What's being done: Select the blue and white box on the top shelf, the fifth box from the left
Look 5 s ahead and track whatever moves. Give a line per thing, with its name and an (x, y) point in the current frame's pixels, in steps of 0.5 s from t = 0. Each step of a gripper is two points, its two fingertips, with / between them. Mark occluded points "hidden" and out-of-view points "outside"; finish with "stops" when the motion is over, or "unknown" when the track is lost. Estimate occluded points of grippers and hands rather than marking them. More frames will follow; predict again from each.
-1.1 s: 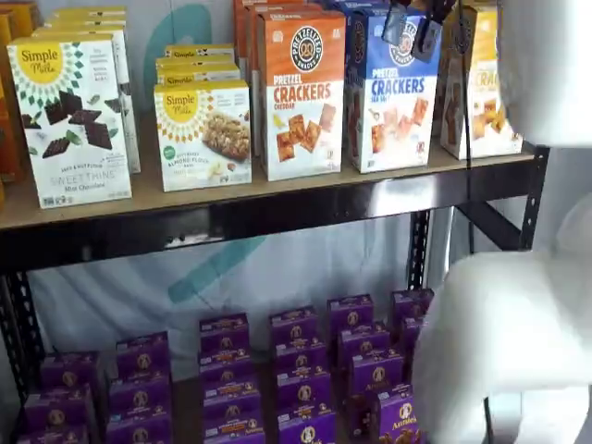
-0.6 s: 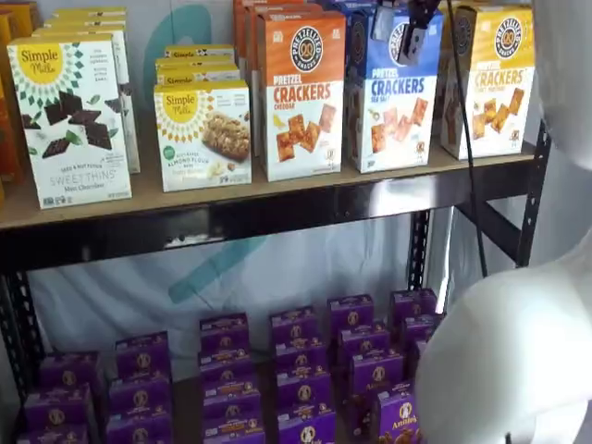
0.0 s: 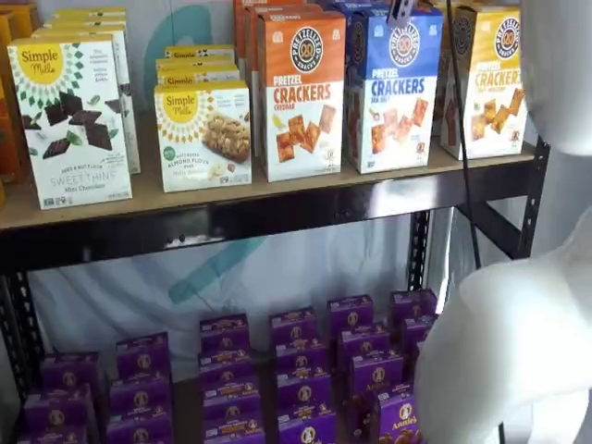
blue and white pretzel crackers box: (393, 89) (393, 89) (393, 89) (394, 90) (394, 91) (395, 91) (397, 91) (397, 91) (400, 90) (414, 92) (428, 95)
robot gripper: (379, 1)/(397, 26) (383, 0)/(399, 19) (387, 8)/(403, 27) (390, 19)/(407, 39) (393, 30)/(411, 51) (392, 37)/(408, 59) (392, 47)/(405, 66) (392, 48)/(404, 65) (395, 46)/(406, 63) (410, 43)/(422, 60) (426, 42)/(439, 59)

